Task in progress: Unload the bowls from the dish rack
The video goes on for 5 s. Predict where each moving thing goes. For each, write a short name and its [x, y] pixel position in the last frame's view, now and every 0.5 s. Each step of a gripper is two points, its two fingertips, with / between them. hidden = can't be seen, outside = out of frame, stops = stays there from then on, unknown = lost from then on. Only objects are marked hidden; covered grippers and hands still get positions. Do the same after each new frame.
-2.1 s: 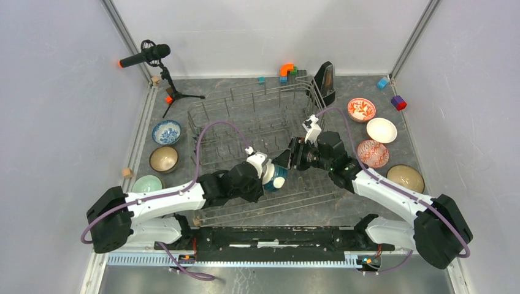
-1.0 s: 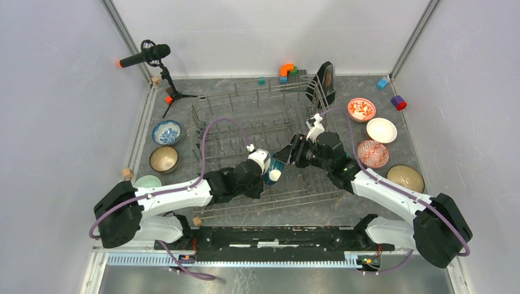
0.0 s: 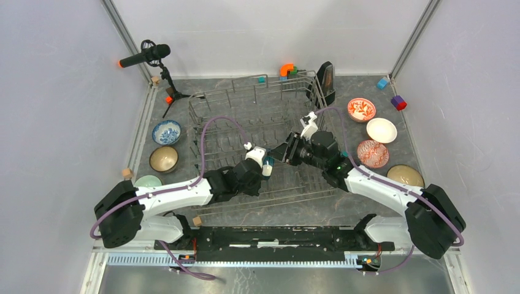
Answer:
teal bowl with white interior: [265, 166] [262, 168] [274, 174] [277, 171] [275, 171] [275, 169] [275, 168] [278, 169] [278, 167] [278, 166] [275, 154]
wire dish rack: [264, 145] [264, 145] [269, 145] [269, 145] [271, 145] [271, 145] [271, 145] [272, 146] [274, 147] stops
robot's left gripper: [261, 185]/[261, 185] [259, 186]/[260, 186] [259, 181]/[264, 183] [260, 173]/[266, 175] [259, 174]/[264, 176] [256, 168]/[263, 171] [255, 163]/[265, 166] [251, 157]/[269, 162] [249, 154]/[267, 160] [243, 152]/[262, 156] [240, 154]/[259, 157]
robot's right gripper: [266, 157]/[272, 158] [261, 157]/[264, 158] [260, 166]/[262, 166] [267, 163]/[273, 162] [268, 169]/[271, 168] [269, 165]/[272, 165] [270, 163]/[272, 164] [272, 163]/[274, 163] [273, 159]/[276, 160] [271, 152]/[272, 153] [269, 144]/[270, 144]

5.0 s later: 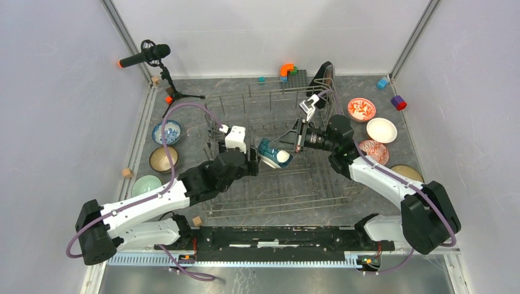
teal bowl with white interior: [275, 154] [279, 151] [288, 144] hidden hidden [302, 151] [299, 151] [275, 138] [226, 125] [188, 131] [188, 140]
robot's left gripper: [240, 154]/[259, 158] [238, 153]/[258, 155] [233, 149]/[254, 149] [237, 134]/[259, 135] [272, 136]/[293, 142] [280, 148]/[292, 154] [287, 148]/[287, 148] [265, 140]/[265, 140] [184, 116]/[184, 116] [163, 137]/[163, 137] [174, 149]/[174, 149]
robot's right gripper: [269, 145]/[270, 145] [273, 146]/[273, 146] [279, 143]/[279, 142] [289, 147]/[290, 146] [290, 163]/[290, 162] [286, 165]/[287, 165] [282, 166]/[283, 165] [267, 182]/[279, 153] [270, 179]/[284, 149] [270, 188]/[283, 161] [269, 189]/[282, 163]

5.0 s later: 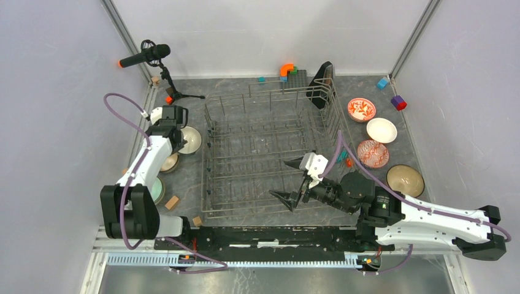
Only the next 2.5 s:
teal bowl with white interior: [188, 140] [196, 141] [199, 145] stops
robot's left gripper: [173, 149]/[173, 149] [184, 150]/[184, 150] [188, 154]/[188, 154] [185, 156]/[192, 151] [170, 148]/[189, 133] [182, 133]/[207, 126]
robot's right gripper: [269, 189]/[283, 163] [270, 191]/[284, 165] [274, 189]/[288, 164] [274, 188]/[288, 163] [278, 182]/[295, 159] [295, 133]/[321, 124]

